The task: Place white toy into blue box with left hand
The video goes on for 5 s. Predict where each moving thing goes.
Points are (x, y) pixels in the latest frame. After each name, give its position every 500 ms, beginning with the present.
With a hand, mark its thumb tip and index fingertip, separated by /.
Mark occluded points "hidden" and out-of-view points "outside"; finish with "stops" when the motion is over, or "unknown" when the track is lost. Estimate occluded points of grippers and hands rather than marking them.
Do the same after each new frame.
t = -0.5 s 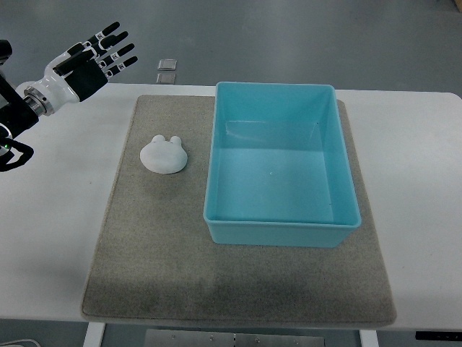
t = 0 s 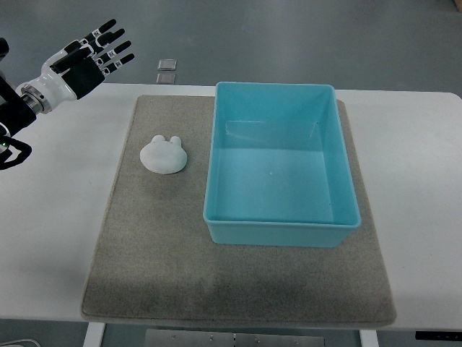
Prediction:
white bunny toy: (164, 155) (164, 155) (164, 155) (164, 155) (164, 155) (164, 155) (165, 158) (162, 149) (154, 121) (156, 77) (201, 78)
black and white robot hand: (112, 35)/(115, 21) (125, 69)/(132, 42) (137, 104)/(149, 63) (149, 137)/(166, 86) (154, 165)/(182, 114) (154, 179)/(184, 132) (164, 180)/(190, 145) (165, 163)/(179, 137) (159, 133)/(167, 108) (162, 89)/(170, 63) (206, 92)/(218, 65)

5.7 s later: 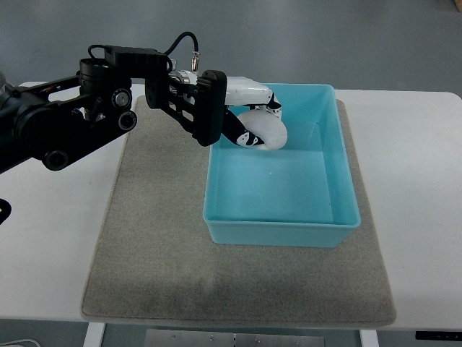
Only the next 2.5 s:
white bunny toy: (261, 129) (249, 159) (247, 167) (251, 163) stops
black and white robot hand: (263, 142)/(281, 118) (258, 149)/(292, 104) (241, 105)/(258, 49) (190, 54)/(194, 17) (156, 40)/(160, 16) (141, 42)/(147, 23)

